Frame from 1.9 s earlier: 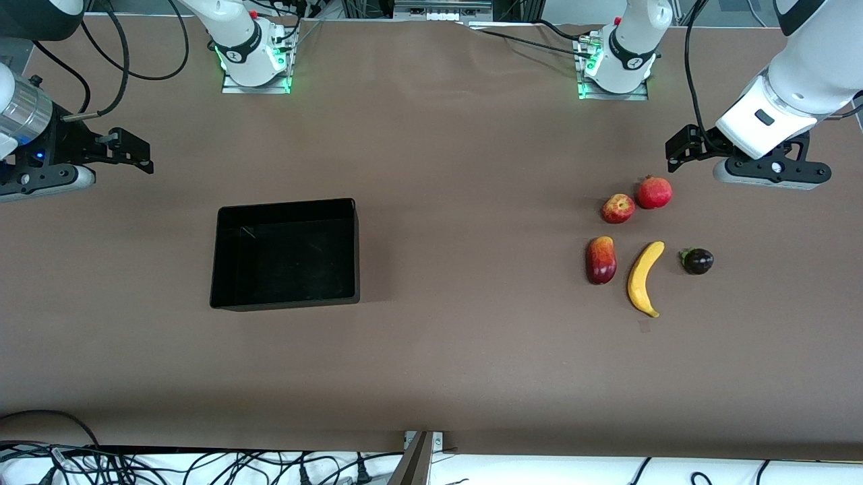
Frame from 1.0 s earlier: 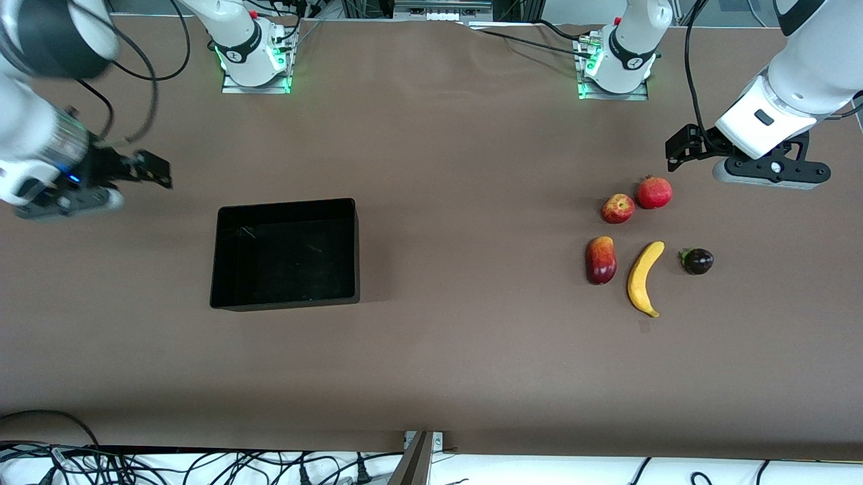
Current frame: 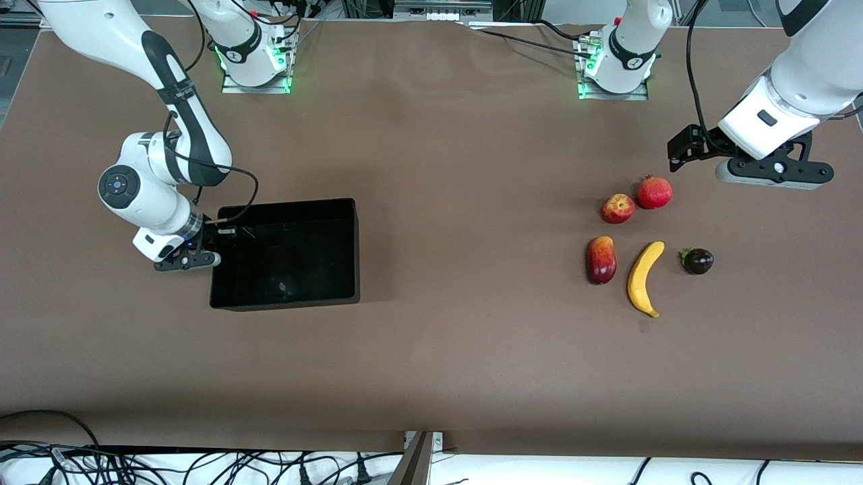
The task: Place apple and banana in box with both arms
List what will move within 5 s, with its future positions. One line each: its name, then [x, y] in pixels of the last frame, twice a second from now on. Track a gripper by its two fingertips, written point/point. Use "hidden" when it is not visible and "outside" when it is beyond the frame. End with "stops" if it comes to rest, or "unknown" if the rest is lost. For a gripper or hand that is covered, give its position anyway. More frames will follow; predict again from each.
black box: [285, 253] [300, 252] [344, 248] [436, 241] [512, 236] stops
red-yellow apple: [618, 207] [618, 207] [618, 207] [618, 207] [618, 207] [618, 207] [618, 207] [618, 207] [618, 207] hidden [585, 207]
robot's left gripper: [673, 167]/[726, 172] [673, 166]/[727, 171] [673, 166]/[727, 171] [674, 166]/[727, 170] [672, 165]/[726, 170] [655, 160]/[706, 168] [620, 191]/[661, 202] [603, 201]/[638, 212] [602, 205]/[633, 216] [604, 210]/[627, 218] [576, 203]/[602, 211]
robot's right gripper: [214, 249]/[237, 246] [223, 257]/[225, 257] [274, 258]/[276, 257] [399, 236]/[401, 236] [442, 235]/[444, 235] [414, 246]/[436, 245] [269, 220]/[317, 221] [140, 162]/[187, 159] [119, 160]/[167, 157] [103, 163]/[155, 161] [98, 167]/[150, 165]

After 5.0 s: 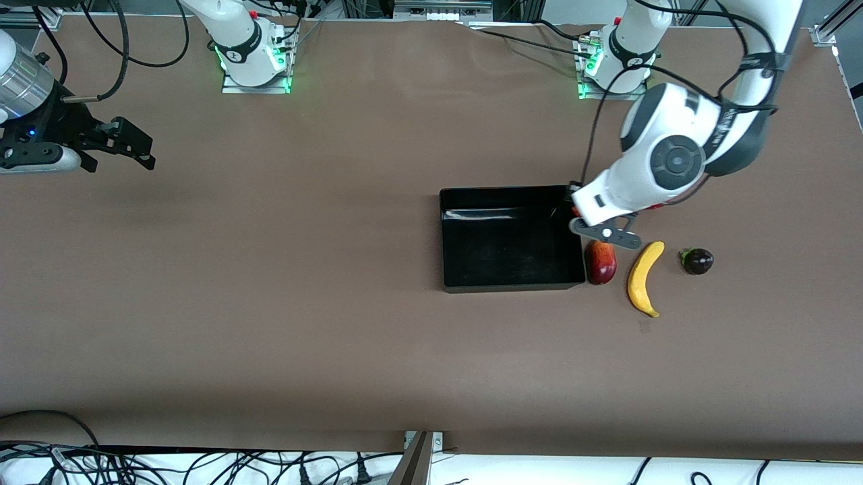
red-yellow apple: [585, 207] hidden hidden [531, 213] [531, 213] [531, 213] [531, 213] [531, 213] [531, 213] hidden hidden
yellow banana: [643, 279] [643, 279] [643, 279] [643, 279] [643, 279] [643, 279] [640, 276] [588, 248] [523, 232] [481, 237] [481, 244]
robot's left gripper: [573, 203]/[600, 211] [517, 210]/[541, 216] [514, 214]/[546, 223] [574, 217]/[616, 223] [639, 253]/[673, 274] [626, 256]/[649, 275] [633, 258]/[643, 266] [605, 236]/[618, 244] [487, 218]/[500, 222] [468, 226]/[480, 229] [468, 236]/[493, 242]

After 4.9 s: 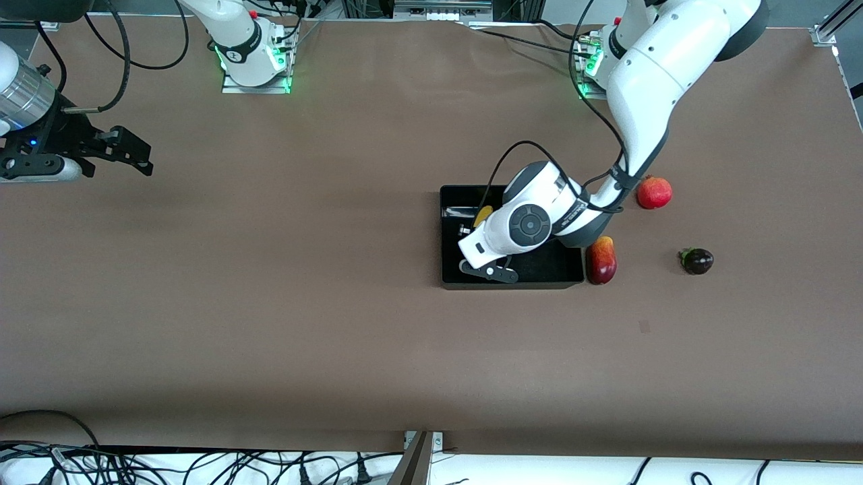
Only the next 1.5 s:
robot's left gripper: [467, 236]/[490, 242] [539, 202]/[584, 208] [665, 185]/[718, 188] [685, 162]/[738, 163]

